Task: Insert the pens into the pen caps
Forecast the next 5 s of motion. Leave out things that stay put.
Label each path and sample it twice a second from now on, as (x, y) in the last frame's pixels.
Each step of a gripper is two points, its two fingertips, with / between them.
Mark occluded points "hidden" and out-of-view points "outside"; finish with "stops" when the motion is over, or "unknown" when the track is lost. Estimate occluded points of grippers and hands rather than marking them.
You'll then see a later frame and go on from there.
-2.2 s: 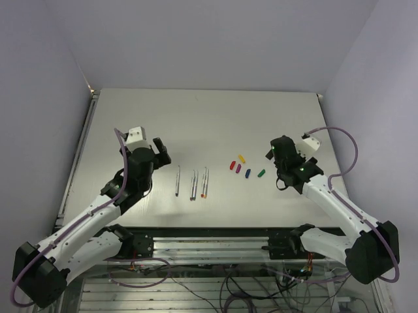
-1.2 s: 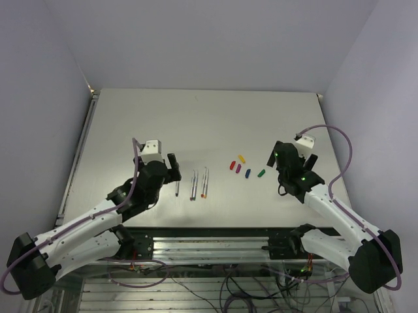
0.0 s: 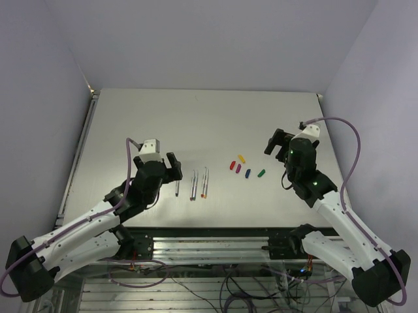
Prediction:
robot's left gripper: (159, 164)/(179, 162) (153, 168)/(174, 164) (158, 177)/(167, 175) (150, 181)/(171, 177) (151, 182)/(172, 179) (151, 182)/(172, 179) (152, 182)/(173, 180) (154, 184)/(174, 182) (155, 184)/(175, 183) (155, 187)/(175, 185) (159, 188)/(173, 187)
robot's right gripper: (271, 139)/(294, 146) (270, 144)/(291, 151) (276, 161)/(279, 162) (267, 159)/(288, 168) stops

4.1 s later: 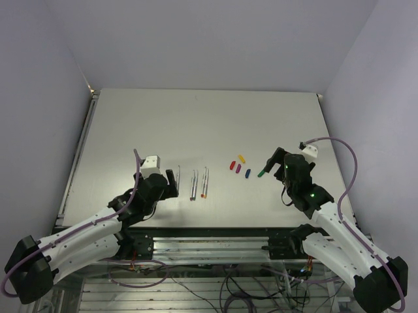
robot's left gripper: (155, 185)/(175, 183) (155, 187)/(174, 186) (160, 186)/(175, 185) (163, 185)/(178, 185) (164, 185)/(179, 185) (165, 185)/(178, 185) (171, 182)/(179, 183) (169, 185)/(179, 185) (176, 181)/(176, 181) stops
robot's right gripper: (269, 160)/(290, 169) (269, 160)/(289, 170) (269, 161)/(288, 170) (269, 162)/(288, 171) (269, 162)/(288, 171) (270, 162)/(288, 172) (270, 162)/(288, 172) (269, 162)/(288, 171) (268, 163)/(287, 172) (265, 169)/(282, 176) (259, 171)/(269, 174)

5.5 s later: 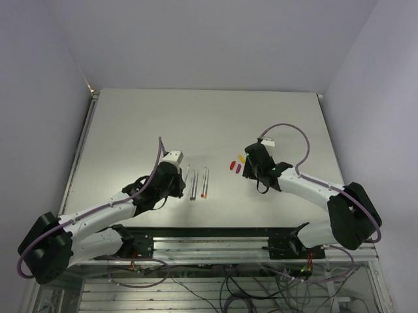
white pen with blue end: (185, 181) (190, 180) (191, 180) (193, 180) (196, 180) (206, 179) (218, 174) (219, 173) stops
blue pen cap: (248, 173) hidden hidden hidden hidden (241, 151) (230, 149) (229, 146) (228, 143) stops
robot's left gripper: (184, 185)/(184, 185) (189, 184)/(189, 184) (190, 184)/(190, 184) (191, 184)/(191, 184) (191, 186)/(191, 186) (204, 185)/(204, 185) (217, 179)/(217, 179) stops
robot's right gripper: (246, 170)/(255, 172) (245, 172)/(253, 173) (245, 172)/(252, 174) (246, 171)/(250, 172) (248, 171)/(249, 171) (246, 150)/(247, 150) (230, 143)/(231, 143) (230, 142)/(231, 141) (229, 141)/(230, 141) stops

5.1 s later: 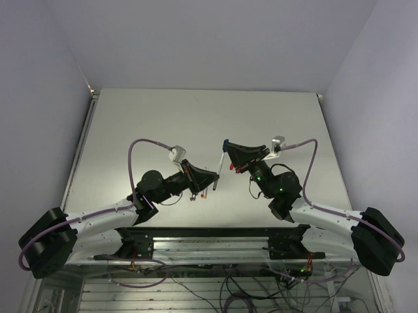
white pen with blue end: (219, 171) (219, 171) (218, 171) (217, 171) (215, 171) (214, 172) (213, 173) (210, 173) (209, 171) (204, 165) (193, 156)
blue pen cap: (225, 145) (227, 144) (225, 145) (221, 149) (216, 154) (213, 156) (210, 158) (208, 158) (207, 156) (202, 150) (192, 140)
robot's left gripper: (218, 176)/(218, 176) (218, 177)/(218, 177) (218, 177)/(218, 177) (216, 177)/(216, 177) (215, 175)/(215, 175) (215, 174)/(215, 174) (212, 176)/(212, 176) (210, 175)/(210, 175) (210, 174)/(210, 174) (205, 163)/(205, 163) (193, 159)/(193, 159)
robot's right gripper: (226, 143)/(227, 143) (227, 142)/(228, 141) (225, 143)/(226, 143) (224, 146)/(224, 145) (216, 152)/(217, 152) (213, 154)/(214, 154) (210, 158)/(210, 157) (207, 157)/(208, 156) (208, 156)/(208, 156) (203, 162)/(212, 157) (234, 140)/(256, 136)

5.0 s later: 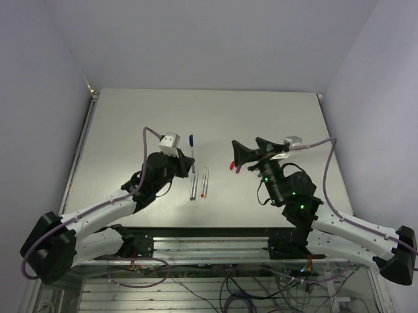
white pen with blue end: (193, 156) (173, 155) (168, 160) stops
blue pen cap: (191, 140) hidden hidden hidden hidden (167, 147) stops
robot's left gripper: (192, 159)/(192, 159) (173, 158)/(173, 158) (167, 162)/(168, 162) (162, 159)/(173, 158) (170, 153)/(181, 153) (184, 173)/(194, 175) (185, 180)/(193, 182) (185, 184)/(193, 186) (185, 186)/(192, 188) (184, 187)/(189, 188) (186, 189)/(186, 189)
robot's right gripper: (234, 140)/(257, 136) (274, 127)/(295, 138) (272, 137)/(291, 148) (274, 141)/(293, 151) (276, 145)/(293, 154) (275, 159)/(287, 166) (274, 159)/(286, 166) (273, 161)/(284, 167) (272, 160)/(283, 167) (270, 161)/(281, 167) (268, 160)/(279, 166)

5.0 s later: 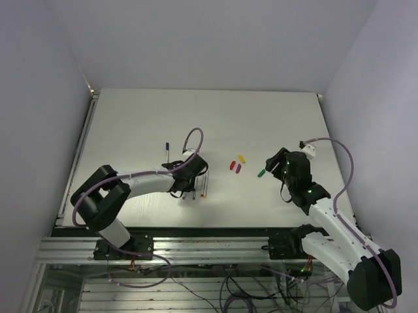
white pen with purple end: (189, 185) (187, 185) (190, 177) (191, 174) (191, 173) (193, 173) (194, 174) (196, 174) (197, 175) (196, 183) (196, 184)
robot's left gripper: (186, 188)/(186, 188) (184, 188)/(184, 188) (188, 180)/(188, 180) (189, 175)/(189, 175) (188, 176)/(188, 176) (193, 176)/(193, 176) (194, 176)/(194, 176) (195, 177)/(195, 177) (196, 179)/(196, 179) (195, 187)/(195, 187) (197, 187)/(197, 187)
robot's right gripper: (268, 160)/(279, 166) (270, 157)/(281, 163) (271, 156)/(282, 161) (271, 156)/(283, 162) (276, 153)/(288, 159) (263, 160)/(275, 165) (252, 162)/(263, 166) (249, 164)/(261, 168) (246, 169)/(255, 172) (235, 160)/(243, 162) (234, 164)/(242, 166)

